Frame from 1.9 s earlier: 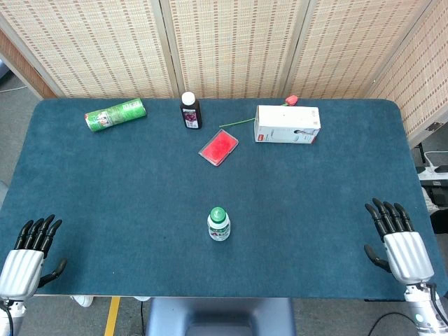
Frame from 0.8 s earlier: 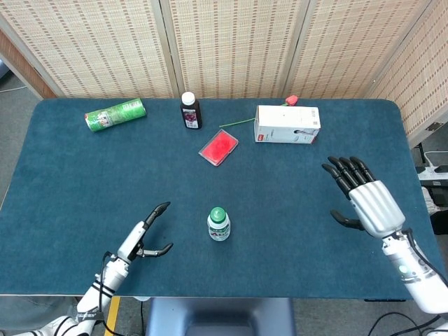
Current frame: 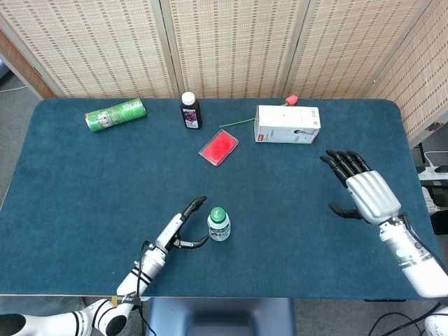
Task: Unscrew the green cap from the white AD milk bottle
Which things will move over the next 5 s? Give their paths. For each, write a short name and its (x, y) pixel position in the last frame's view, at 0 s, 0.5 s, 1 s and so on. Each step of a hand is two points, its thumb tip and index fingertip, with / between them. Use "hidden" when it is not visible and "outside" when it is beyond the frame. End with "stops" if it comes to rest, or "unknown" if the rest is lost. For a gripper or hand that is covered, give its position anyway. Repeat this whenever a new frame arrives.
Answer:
green bottle cap: (218, 214) (220, 215) (224, 214) (224, 210) (225, 208) (227, 209) (227, 211) (227, 213) (232, 216) (229, 215) (227, 212)
left robot hand: (208, 237)/(206, 197) (226, 238)/(226, 199) (231, 234)/(226, 200) (232, 231)/(226, 200) (232, 228)/(226, 198) (234, 230)/(227, 199) (235, 230)/(232, 201) (237, 230)/(230, 202) (238, 234)/(233, 203) (237, 232)/(227, 203) (237, 230)/(225, 202)
right robot hand: (330, 204)/(321, 158) (337, 199)/(329, 152) (327, 199)/(316, 153) (287, 213)/(267, 181) (262, 225)/(239, 200) (249, 232)/(235, 204) (243, 232)/(230, 200) (242, 234)/(227, 202) (236, 238)/(223, 206) (244, 232)/(229, 201) (248, 234)/(233, 203)

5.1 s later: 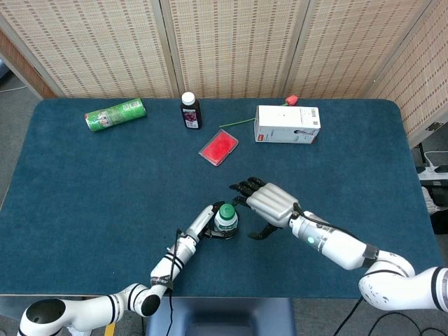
right robot hand: (249, 235)/(233, 204) (243, 237)/(229, 205) (238, 242)/(222, 208) (239, 241)/(221, 205) (244, 238)/(226, 203) (241, 236)/(222, 202) (235, 230)/(218, 200) (240, 220)/(222, 197) (237, 223)/(218, 200) (234, 222)/(217, 200) (233, 220)/(216, 198)

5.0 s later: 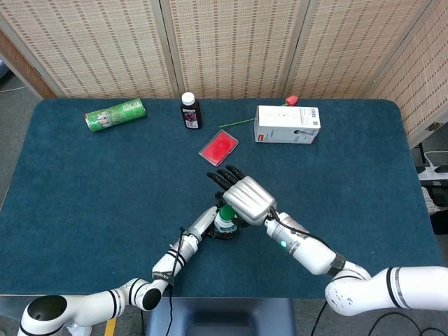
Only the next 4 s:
white AD milk bottle: (225, 223) (222, 222) (222, 223) (222, 223) (218, 223) (214, 223) stops
green bottle cap: (227, 212) (267, 202) (281, 214) (281, 236) stops
left robot hand: (237, 232)/(227, 204) (234, 232)/(227, 205) (232, 235)/(235, 203) (230, 237)/(232, 199) (227, 236)/(228, 198) (224, 232)/(224, 193) (215, 231)/(216, 189) (167, 232)/(167, 188) (110, 236)/(108, 192)
right robot hand: (233, 220)/(216, 198) (269, 209)/(259, 192) (286, 210)/(271, 187) (287, 212)/(265, 176) (287, 211)/(264, 172) (287, 212)/(263, 171) (287, 212)/(264, 171) (313, 215)/(297, 172) (345, 223)/(339, 176)

